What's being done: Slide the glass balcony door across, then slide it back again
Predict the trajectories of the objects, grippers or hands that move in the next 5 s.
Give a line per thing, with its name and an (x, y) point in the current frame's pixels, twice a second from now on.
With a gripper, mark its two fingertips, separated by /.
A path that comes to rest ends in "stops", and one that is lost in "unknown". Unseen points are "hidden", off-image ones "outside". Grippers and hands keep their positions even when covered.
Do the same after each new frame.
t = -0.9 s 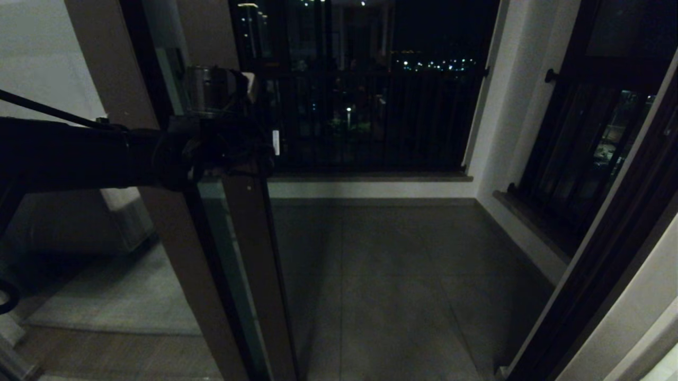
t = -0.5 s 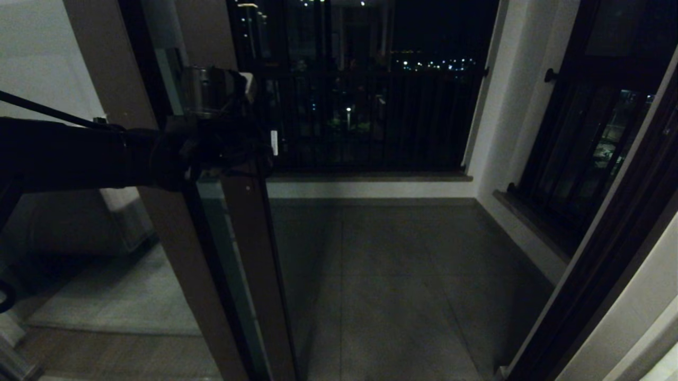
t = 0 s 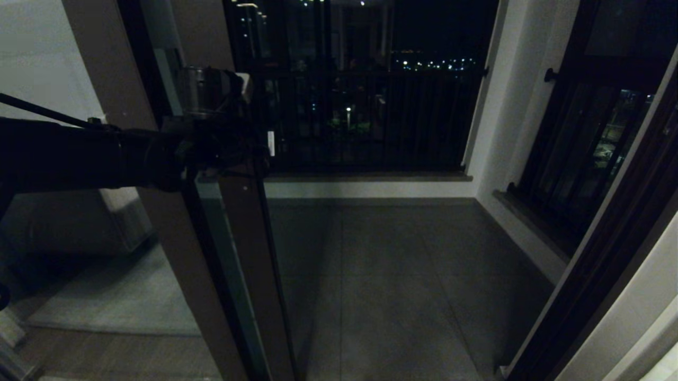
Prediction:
sliding glass door: (131, 190) (128, 190) (126, 190) (122, 190) (117, 190) stops
robot's left gripper: (255, 127)/(257, 127) (252, 126)/(254, 126) (249, 127)/(250, 127) (243, 130)/(244, 130) (238, 130)/(239, 130) (239, 124)/(240, 124) (211, 126)/(213, 126) (14, 122)/(17, 121) outside outside outside

